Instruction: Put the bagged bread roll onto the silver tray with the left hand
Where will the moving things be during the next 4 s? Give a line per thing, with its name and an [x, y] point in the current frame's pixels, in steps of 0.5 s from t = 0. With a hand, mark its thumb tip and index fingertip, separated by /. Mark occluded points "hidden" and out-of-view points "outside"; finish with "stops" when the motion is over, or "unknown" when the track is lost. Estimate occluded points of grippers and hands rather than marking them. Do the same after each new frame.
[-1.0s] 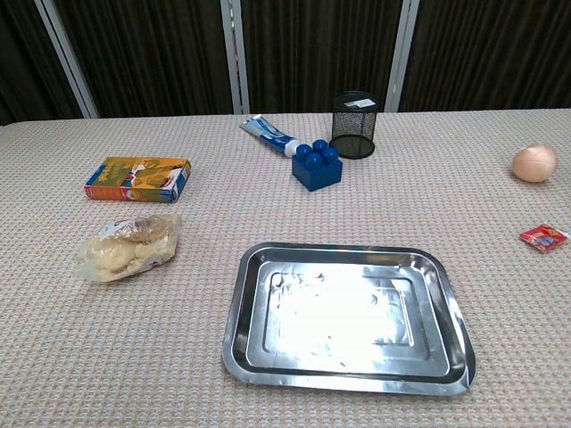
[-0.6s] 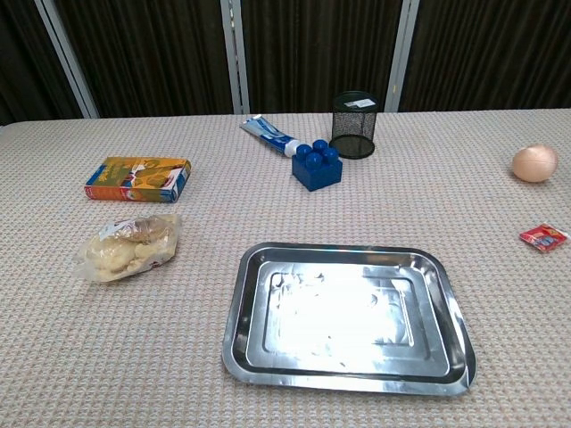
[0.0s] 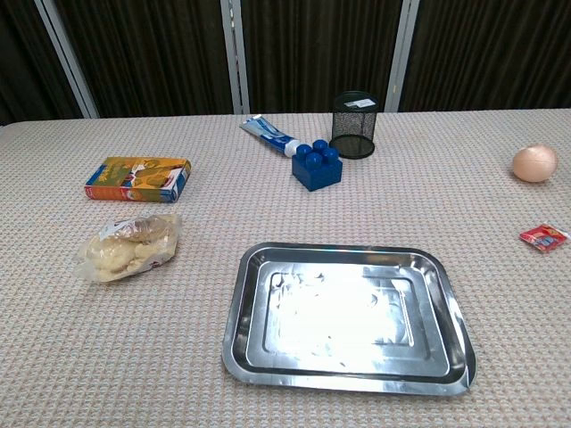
bagged bread roll: [130, 247] [130, 247] [130, 247] [139, 242] [165, 217] [255, 225] [304, 285] [309, 331] [309, 331]
robot hand with orange fingertips: outside [0, 254]/[36, 159] [73, 272]/[141, 183] [119, 271]/[167, 211] [155, 236]/[191, 192] [237, 249]/[283, 195] [247, 254]/[310, 152] [116, 229]/[162, 105] [0, 223]/[21, 102]

